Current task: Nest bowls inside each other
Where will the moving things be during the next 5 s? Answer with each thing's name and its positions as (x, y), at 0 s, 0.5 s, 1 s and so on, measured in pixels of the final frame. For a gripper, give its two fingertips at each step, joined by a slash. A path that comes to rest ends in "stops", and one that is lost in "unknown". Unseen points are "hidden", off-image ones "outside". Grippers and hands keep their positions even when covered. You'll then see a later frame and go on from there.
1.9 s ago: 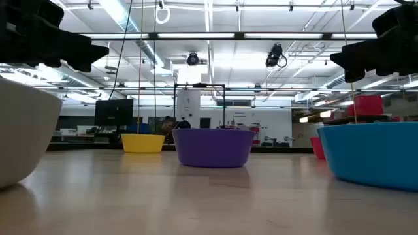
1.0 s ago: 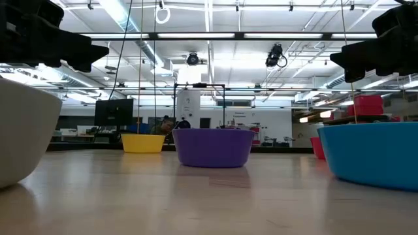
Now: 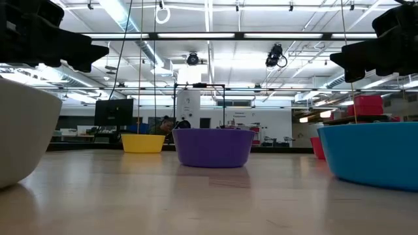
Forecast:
purple bowl: (214, 148) (214, 148) (214, 148) (214, 148) (214, 148) (214, 148) (212, 144) (206, 126) (200, 108) (108, 21) (34, 43)
robot's left gripper: (107, 49)/(91, 41) (107, 45)/(91, 36) (108, 45)/(93, 34) (111, 60)/(99, 52) (112, 66)/(101, 58) (112, 66)/(101, 57) (112, 66)/(101, 57) (112, 66)/(101, 58) (113, 67)/(103, 59) stops
robot's right gripper: (340, 52)/(329, 59) (329, 45)/(322, 52) (323, 62)/(319, 72) (299, 84)/(295, 93) (238, 110)/(234, 117) (232, 124)/(232, 128) (232, 129)/(232, 134) (228, 140)/(228, 144) (197, 107)/(197, 107) (114, 34)/(114, 34) (32, 43)/(32, 43)

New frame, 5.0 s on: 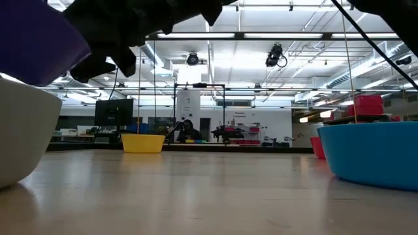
robot's left gripper: (114, 68)/(105, 61) (114, 68)/(105, 61) (115, 73)/(109, 67) (117, 113)/(119, 115) (127, 118)/(130, 120) (130, 117)/(133, 118) (129, 118)/(133, 119) (124, 125)/(127, 125) (138, 126)/(142, 129) (146, 141)/(150, 145) (146, 142)/(146, 142)
robot's right gripper: (32, 43)/(32, 43) (20, 55)/(28, 64) (54, 63)/(67, 79) (131, 4)/(133, 18) outside (306, 39)/(305, 43) (313, 64)/(313, 66) (323, 67)/(322, 69) (323, 67)/(322, 69) (325, 64)/(323, 67) (324, 69)/(322, 71)

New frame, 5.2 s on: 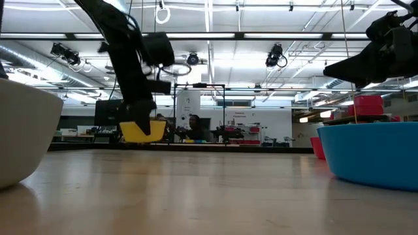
yellow bowl: (143, 131) (95, 86) (43, 57) (20, 39) (12, 50) hidden hidden hidden hidden hidden hidden
robot's left gripper: (147, 131)/(147, 131) (92, 81)/(92, 81) outside outside outside outside outside outside outside (73, 19)/(56, 7) outside
robot's right gripper: (324, 70)/(322, 73) (323, 75)/(321, 77) (323, 75)/(321, 79) (323, 77)/(321, 81) (322, 80)/(321, 84) (322, 81)/(321, 84) (322, 80)/(321, 84) (323, 80)/(321, 84) (336, 60)/(329, 66) (311, 45)/(304, 51) (304, 27)/(296, 34)

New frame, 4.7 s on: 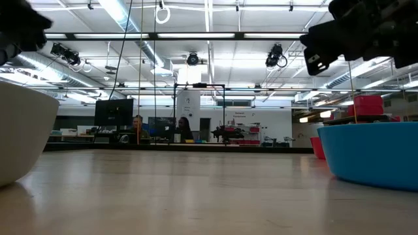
red bowl: (336, 148) (336, 148) (336, 148) (336, 148) (336, 148) (336, 148) (336, 148) (310, 125) (268, 86) (214, 63) (144, 66)
large white bowl: (16, 131) (16, 131) (16, 131) (16, 131) (16, 131) (16, 131) (16, 131) (16, 131) (16, 131) (19, 131) (28, 132)
robot's left gripper: (49, 20)/outside outside (52, 8)/outside (92, 42)/(55, 25) (94, 50)/(58, 34) (95, 53)/(59, 38) (95, 53)/(59, 38) (94, 56)/(58, 41) (94, 56)/(58, 42) (94, 56)/(58, 42) (93, 64)/(58, 49)
robot's right gripper: (308, 33)/(300, 40) (310, 21)/(301, 29) (299, 32)/(292, 38) (292, 88)/(288, 93) (302, 113)/(301, 118) (314, 114)/(313, 121) (334, 126)/(335, 130) (333, 153)/(334, 152) (290, 125)/(290, 125) (185, 6)/(185, 6) outside

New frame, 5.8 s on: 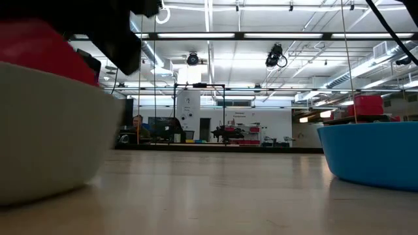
red bowl: (33, 70) (96, 90) (159, 110) (188, 123) (176, 125) hidden hidden hidden hidden hidden hidden
blue bowl: (387, 156) (387, 156) (387, 156) (387, 156) (387, 156) (387, 156) (387, 156) (387, 156) (385, 149) (314, 128) (243, 107)
large white bowl: (42, 133) (100, 136) (159, 139) (190, 141) (184, 140) stops
robot's left gripper: (94, 62)/(58, 48) (94, 62)/(58, 48) (94, 62)/(58, 48) (94, 62)/(58, 48) (93, 64)/(57, 49) (93, 66)/(57, 52) (92, 65)/(56, 50) (92, 65)/(56, 50) (106, 73)/(81, 60) (104, 73)/(78, 59) (104, 73)/(78, 59)
robot's right gripper: outside (129, 132)/(129, 132) (211, 148)/(211, 148) (161, 107)/(172, 113) (178, 103)/(187, 105) (231, 60)/(235, 60) (326, 99)/(318, 100) (396, 154)/(383, 152) (366, 160)/(366, 160) (255, 79)/(255, 79) (205, 102)/(205, 102)

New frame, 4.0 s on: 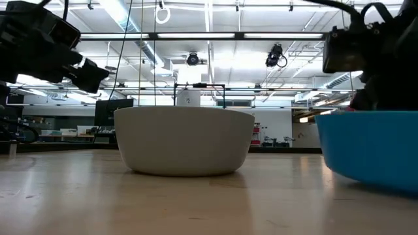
blue bowl: (385, 149) (314, 128) (243, 107) (187, 95) (188, 117) (189, 121) stops
robot's left gripper: (106, 73)/(81, 60) (104, 73)/(78, 59) (104, 73)/(78, 59) (104, 73)/(77, 59) (104, 74)/(77, 60) (104, 74)/(77, 61) (85, 64)/(44, 49) (115, 87)/(101, 75) (87, 44)/(47, 26) (95, 33)/(63, 14) (94, 37)/(61, 21)
robot's right gripper: (366, 160)/(366, 160) (255, 79)/(255, 79) (205, 102)/(205, 102) (195, 125)/(195, 125) (187, 112)/(193, 116) (189, 84)/(199, 88) (200, 28)/(204, 37) (274, 50)/(271, 60) (327, 22)/(308, 35) (339, 15)/(317, 29) (307, 29)/(296, 36)

